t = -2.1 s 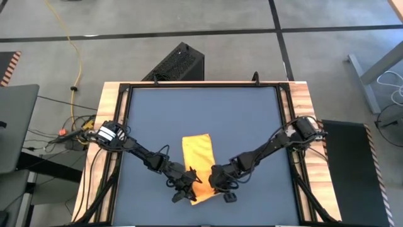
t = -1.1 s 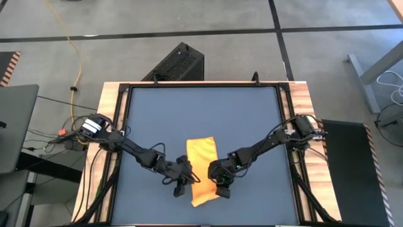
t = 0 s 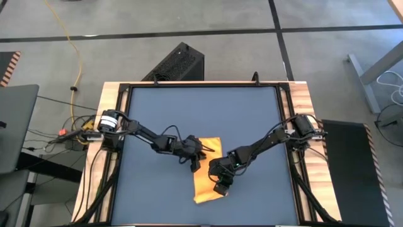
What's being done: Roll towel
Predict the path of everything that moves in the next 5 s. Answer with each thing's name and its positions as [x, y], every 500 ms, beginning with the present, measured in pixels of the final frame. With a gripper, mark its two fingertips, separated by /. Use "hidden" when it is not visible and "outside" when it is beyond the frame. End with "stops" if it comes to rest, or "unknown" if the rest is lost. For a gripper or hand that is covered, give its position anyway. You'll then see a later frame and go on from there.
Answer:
yellow towel: [209, 170] [209, 167] [207, 164] [207, 159] stops
robot's left gripper: [202, 154]/[203, 156] [202, 150]/[203, 152] [200, 136]/[201, 138] [195, 174]/[195, 177] [200, 185]/[200, 190] [205, 183]/[205, 192] [196, 179]/[197, 188] [197, 180]/[199, 188] [200, 186]/[200, 186] [202, 187]/[202, 187] [203, 187]/[203, 187]
robot's right gripper: [219, 194]/[219, 194] [220, 195]/[220, 194] [217, 190]/[218, 189] [215, 183]/[216, 183] [216, 184]/[216, 183] [216, 184]/[217, 183] [217, 184]/[217, 183] [216, 183]/[217, 183] [216, 183]/[217, 183] [219, 181]/[220, 180] [225, 184]/[225, 181]

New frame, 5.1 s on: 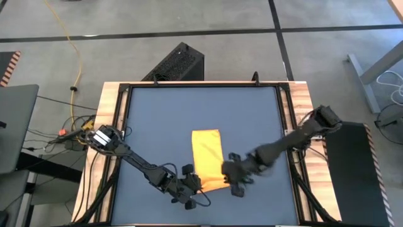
yellow towel: [210, 160] [209, 162] [209, 165] [209, 168] [211, 170] [212, 172] [212, 171] [211, 169] stops
robot's left gripper: [204, 187]/[204, 187] [207, 196]/[207, 196] [206, 200]/[206, 200] [204, 200]/[204, 200] [203, 198]/[203, 198] [201, 196]/[201, 200] [202, 192]/[201, 198] [209, 198]/[207, 203] [201, 198]/[197, 200] [203, 200]/[199, 201] [200, 196]/[196, 196]
robot's right gripper: [224, 183]/[224, 179] [226, 193]/[225, 186] [227, 198]/[222, 190] [223, 195]/[219, 188] [223, 196]/[223, 194] [228, 200]/[228, 200] [226, 200]/[226, 199] [223, 194]/[223, 194] stops

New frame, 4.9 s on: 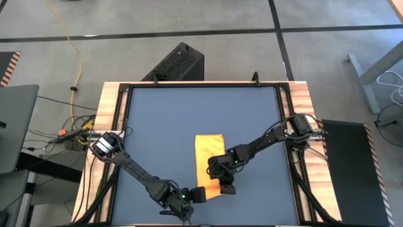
robot's left gripper: [201, 196]/[197, 196] [201, 197]/[197, 198] [201, 198]/[200, 198] [204, 203]/[204, 203] [203, 204]/[203, 204] [201, 199]/[201, 199] [202, 197]/[202, 197] stops
robot's right gripper: [221, 194]/[221, 194] [221, 194]/[221, 193] [221, 193]/[221, 193] [224, 198]/[224, 196] [224, 198]/[224, 197] [224, 197]/[224, 196] [228, 196]/[228, 194] [236, 191]/[236, 187] [237, 192]/[234, 188] [234, 192]/[230, 191] [234, 187]/[231, 187]

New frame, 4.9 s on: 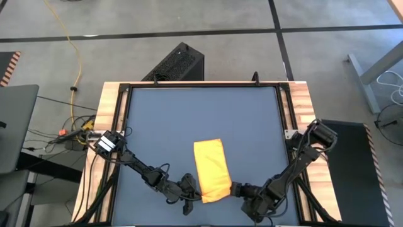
yellow towel: [212, 170] [212, 171] [213, 172] [217, 173] [217, 174] [217, 174] [217, 174] [217, 174] [219, 175] [222, 176] [226, 177]
robot's left gripper: [204, 199]/[204, 199] [204, 199]/[204, 199] [204, 199]/[204, 199] [204, 199]/[204, 199] [204, 199]/[204, 199] [204, 199]/[204, 199] [205, 199]/[205, 199] [205, 198]/[205, 198] [205, 199]/[205, 199] [205, 200]/[205, 200] [211, 190]/[211, 190]
robot's right gripper: [233, 189]/[230, 188] [231, 192]/[229, 192] [231, 195]/[230, 195] [233, 201]/[233, 201] [235, 203]/[232, 201] [234, 198]/[230, 195] [235, 197]/[231, 194] [235, 199]/[231, 197] [230, 202]/[226, 201] [225, 203]/[224, 203] [229, 207]/[229, 207]

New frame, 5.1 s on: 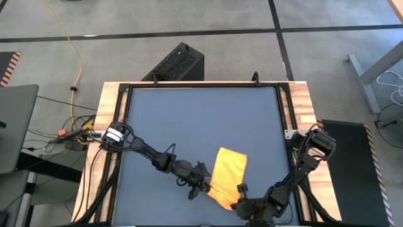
yellow towel: [227, 178] [228, 179] [229, 181] [230, 183] [229, 182] [229, 182] [230, 183] [237, 189] stops
robot's left gripper: [212, 191]/[212, 191] [207, 201]/[207, 201] [208, 201]/[208, 201] [205, 206]/[205, 206] [203, 206]/[203, 206] [203, 206]/[203, 206] [204, 205]/[204, 205] [204, 204]/[204, 204] [220, 196]/[220, 197] [231, 199]/[227, 208] [229, 203]/[226, 213]
robot's right gripper: [231, 208]/[231, 207] [235, 212]/[235, 212] [239, 211]/[239, 211] [240, 209]/[241, 208] [241, 205]/[241, 205] [241, 202]/[241, 202] [246, 208]/[246, 208] [249, 212]/[249, 212] stops

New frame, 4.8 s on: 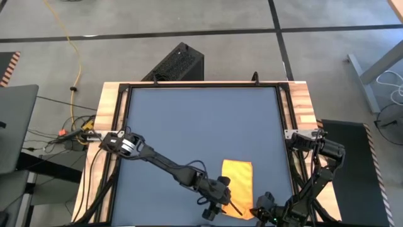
yellow towel: [237, 189] [237, 189] [237, 191] [236, 193] [235, 193] [234, 192] [234, 192] [238, 194] [240, 193] [242, 192] [244, 195]
robot's left gripper: [230, 203]/[226, 214] [229, 208]/[227, 219] [226, 215]/[226, 216] [220, 221]/[220, 221] [221, 213]/[221, 213] [217, 212]/[217, 212] [214, 212]/[215, 215] [224, 201]/[221, 208] [220, 218]/[214, 221] [225, 204]/[221, 202] [217, 209]/[216, 208]
robot's right gripper: [250, 213]/[250, 213] [249, 211]/[249, 211] [249, 213]/[250, 212] [255, 220]/[256, 211] outside/[246, 218] [243, 224]/[241, 215] [241, 217]/[241, 216] [245, 221]/[245, 221] [242, 219]/[242, 218] [238, 219]/[238, 218] [236, 220]/[236, 220]

